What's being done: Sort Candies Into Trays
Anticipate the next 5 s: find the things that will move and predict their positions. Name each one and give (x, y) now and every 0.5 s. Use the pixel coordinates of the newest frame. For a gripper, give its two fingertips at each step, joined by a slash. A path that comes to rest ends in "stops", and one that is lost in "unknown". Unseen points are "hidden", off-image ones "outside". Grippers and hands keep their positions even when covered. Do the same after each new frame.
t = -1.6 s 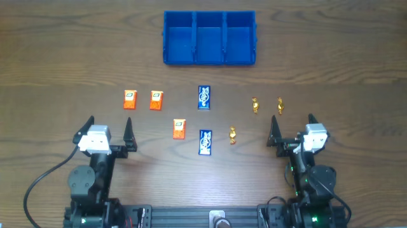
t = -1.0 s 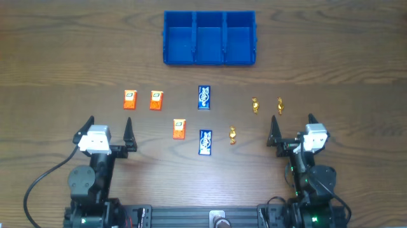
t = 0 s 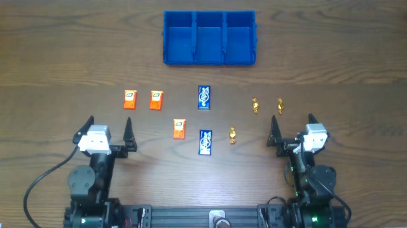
orange Tic Tac box: (130, 99) hidden hidden hidden hidden hidden hidden (180, 43) (181, 47) stops
robot's left gripper: (98, 112)/(133, 117) (98, 114)/(132, 117) (101, 84)/(133, 85) (121, 95)/(147, 98) (131, 95)/(138, 96) (126, 33)/(137, 33) (174, 21)/(183, 21) (167, 24)/(196, 25) (141, 63)/(173, 64) (149, 96)/(175, 97) (149, 97)/(171, 97)

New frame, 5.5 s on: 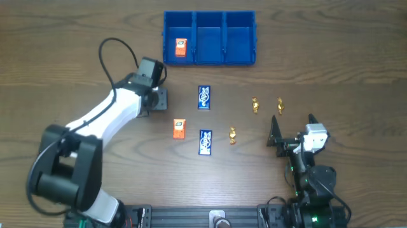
orange Tic Tac box: (179, 129) (179, 129) (179, 129) (179, 129) hidden hidden hidden hidden hidden hidden (181, 43)
robot's left gripper: (156, 94)/(164, 94) (168, 2)/(178, 2) (174, 30)/(194, 31) (164, 35)/(198, 37) (171, 122)/(197, 123) (175, 126)/(198, 127) (180, 127)/(193, 127) (179, 122)/(188, 122) (173, 1)/outside (177, 24)/(187, 23) (157, 7)/(185, 4)

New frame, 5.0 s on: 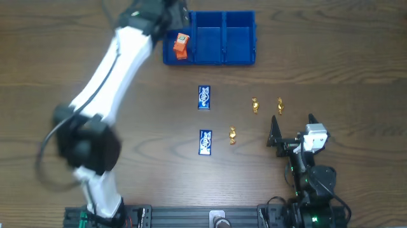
robot's left gripper: (157, 7)/(185, 4) (56, 65)/(104, 66) (98, 101)/(136, 109) (104, 112)/(139, 118) stops
robot's right gripper: (275, 117)/(308, 114) (275, 117)/(308, 114) (275, 117)/(308, 114) (275, 117)/(308, 114) (275, 117)/(308, 114) (266, 113)/(297, 107) (223, 102)/(252, 101) (188, 136)/(218, 132) (193, 146)/(222, 144) (202, 147)/(208, 147) (202, 118)/(209, 118)

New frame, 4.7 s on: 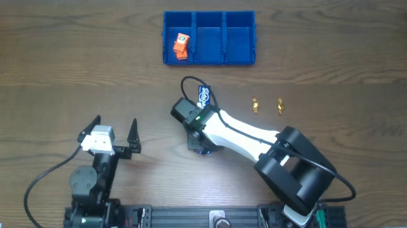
blue Eclipse gum pack: (204, 142) hidden hidden hidden hidden hidden (209, 46) stops
robot's right gripper: (202, 145)/(208, 145) (201, 58)/(210, 59) (204, 29)/(212, 29) (197, 26)/(219, 26) (185, 49)/(219, 47) (191, 102)/(219, 103) (194, 101)/(213, 102) (200, 99)/(206, 100) (210, 19)/(218, 19) (212, 29)/(220, 29) (198, 32)/(224, 29)

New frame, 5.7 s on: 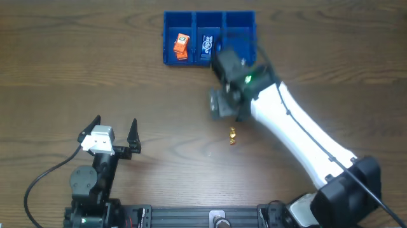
gold-wrapped candy: (233, 136) hidden hidden (233, 136) hidden hidden hidden hidden (238, 53) (236, 57) (236, 58)
robot's right gripper: (217, 108)/(249, 105) (222, 140)/(248, 139) (223, 135)/(245, 133) (228, 133)/(237, 132) (232, 134)/(235, 134) (230, 89)/(234, 88) (244, 20)/(247, 20) (244, 25)/(247, 25) (227, 30)/(253, 29) (247, 63)/(277, 62) (242, 97)/(265, 96)

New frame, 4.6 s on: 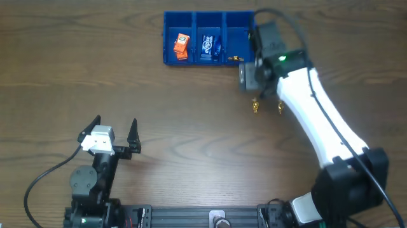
gold-wrapped candy: (256, 106) (256, 106) hidden hidden hidden hidden hidden (235, 49) (234, 45) (234, 42) (233, 39)
robot's right gripper: (246, 79)/(274, 77) (242, 99)/(265, 99) (246, 104)/(266, 104) (247, 104)/(264, 105) (254, 104)/(257, 104) (241, 76)/(245, 76) (240, 18)/(244, 18) (227, 36)/(252, 36) (267, 36)/(303, 39) (275, 102)/(305, 105) (271, 105)/(299, 106)

